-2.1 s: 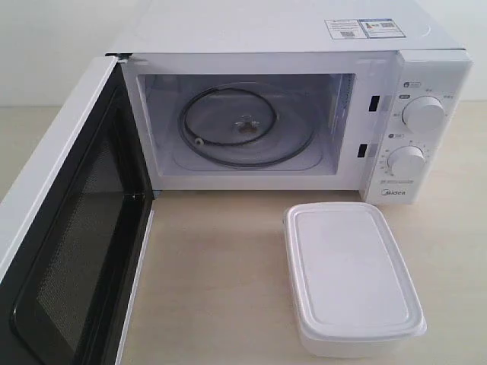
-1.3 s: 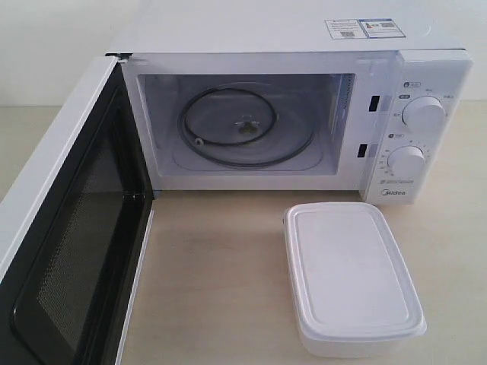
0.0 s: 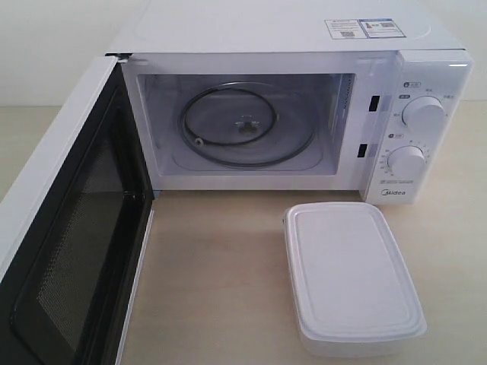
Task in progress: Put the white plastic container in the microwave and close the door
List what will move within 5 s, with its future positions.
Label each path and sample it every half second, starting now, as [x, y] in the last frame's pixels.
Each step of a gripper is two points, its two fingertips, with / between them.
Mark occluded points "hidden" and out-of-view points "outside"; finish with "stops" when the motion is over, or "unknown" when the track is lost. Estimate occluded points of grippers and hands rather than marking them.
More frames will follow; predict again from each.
white plastic container: [353, 278] [353, 278] [353, 278] [353, 278] [353, 278] [321, 283] [287, 280] [259, 278] [238, 278] [217, 278] [212, 278]
robot's right gripper: outside outside outside [415, 218]/[415, 218] [401, 252]/[401, 252] [373, 275]/[373, 275] [353, 240]/[353, 240] [300, 232]/[300, 232] [274, 228]/[274, 228] [305, 215]/[305, 215] [310, 233]/[310, 233]

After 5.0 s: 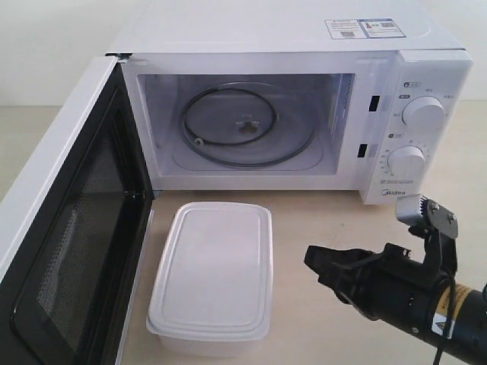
white plastic container: [212, 278] [212, 278] [201, 276] [196, 275] [194, 275] [194, 275] [194, 275] [194, 275] [196, 269] [211, 245] [229, 216]
robot's right gripper: [310, 233]/[310, 233] [274, 258]/[274, 259] [245, 256]/[261, 269] [240, 230]/[256, 244] [239, 250]/[256, 264] [240, 247]/[256, 262] [240, 246]/[256, 262] [236, 244]/[251, 261] [236, 252]/[249, 268] [239, 252]/[246, 259] [270, 205]/[278, 211]

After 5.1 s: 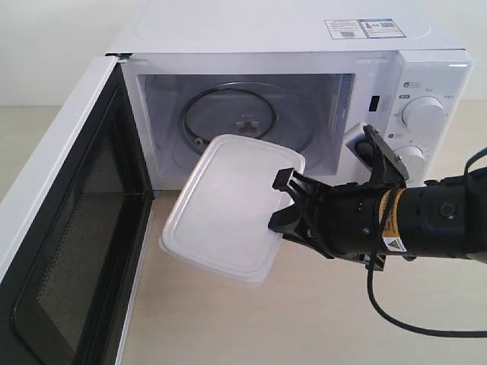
white plastic container: [232, 210] [235, 171] [254, 160] [251, 135] [243, 114] [237, 108] [240, 111] stops
robot's right gripper: [272, 199]/[280, 206] [275, 168]/[281, 176] [273, 160]/[277, 168] [265, 123]/[267, 131] [249, 100]/[250, 108] [241, 94]/[242, 101] [242, 93]/[244, 100] [242, 77]/[250, 109] [215, 102]/[231, 132] [198, 139]/[231, 150] [220, 158]/[221, 158]

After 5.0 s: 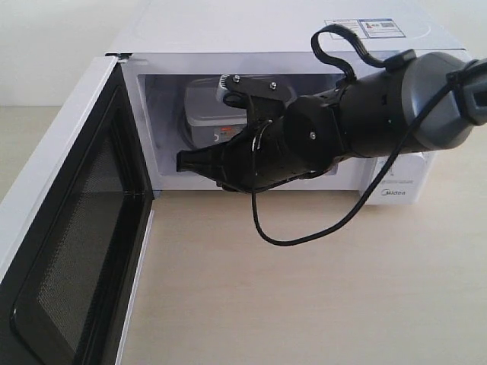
robot's right gripper: [220, 158]/[221, 158] [207, 139]/[208, 138] [213, 127]/[214, 127] [214, 113]/[215, 113] [215, 128]/[216, 128] [234, 139]/[235, 139] [299, 199]/[299, 199] [335, 174]/[336, 174] [351, 165]/[352, 165] [381, 136]/[382, 136] [389, 138]/[390, 138]

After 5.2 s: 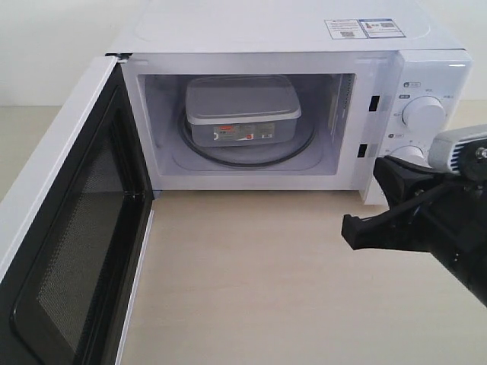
microwave door: [76, 236] [76, 236] [76, 236] [76, 236] [76, 236] [100, 239] [136, 240] [168, 237] [201, 231] [227, 210] [242, 186]
robot's left gripper: outside outside outside outside outside [21, 162]/[24, 163] [74, 127]/[77, 127] [120, 138]/[123, 138] [164, 127]/[166, 127] [166, 99]/[169, 99] [186, 76]/[188, 76]
robot's right gripper: [387, 141]/[388, 141] [380, 153]/[382, 153] [380, 154]/[381, 154] [380, 154]/[381, 154] [371, 156]/[372, 155] [394, 119]/[395, 119] [402, 118]/[402, 118] [401, 117]/[401, 117] [391, 126]/[391, 126] [352, 92]/[352, 92] [350, 99]/[350, 99]

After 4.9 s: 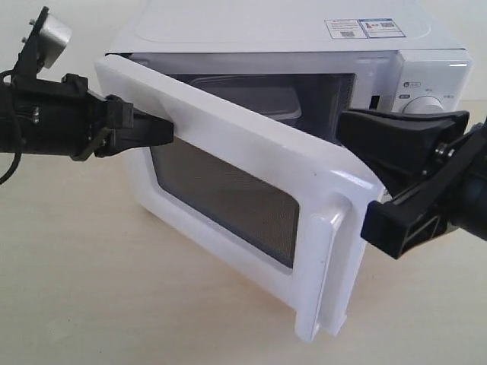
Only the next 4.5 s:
microwave door: [242, 190] [244, 172] [245, 153] [247, 138] [247, 138] [247, 137] [246, 134] stops
robot's left gripper: [184, 78]/[187, 78] [195, 73]/[197, 73] [197, 68]/[200, 67] [197, 68]/[200, 67] [197, 68]/[199, 67] [195, 62]/[198, 61] [173, 39]/[176, 39] [106, 19]/[109, 20] [33, 5]/[36, 6] outside/[1, 19]
robot's right gripper: [352, 95]/[352, 95] [344, 116]/[344, 115] [332, 94]/[332, 94] [333, 83]/[333, 83] [352, 65]/[352, 65] [371, 58]/[371, 58] [355, 69]/[355, 69] [358, 73]/[358, 72] [368, 70]/[368, 70] [344, 105]/[345, 105]

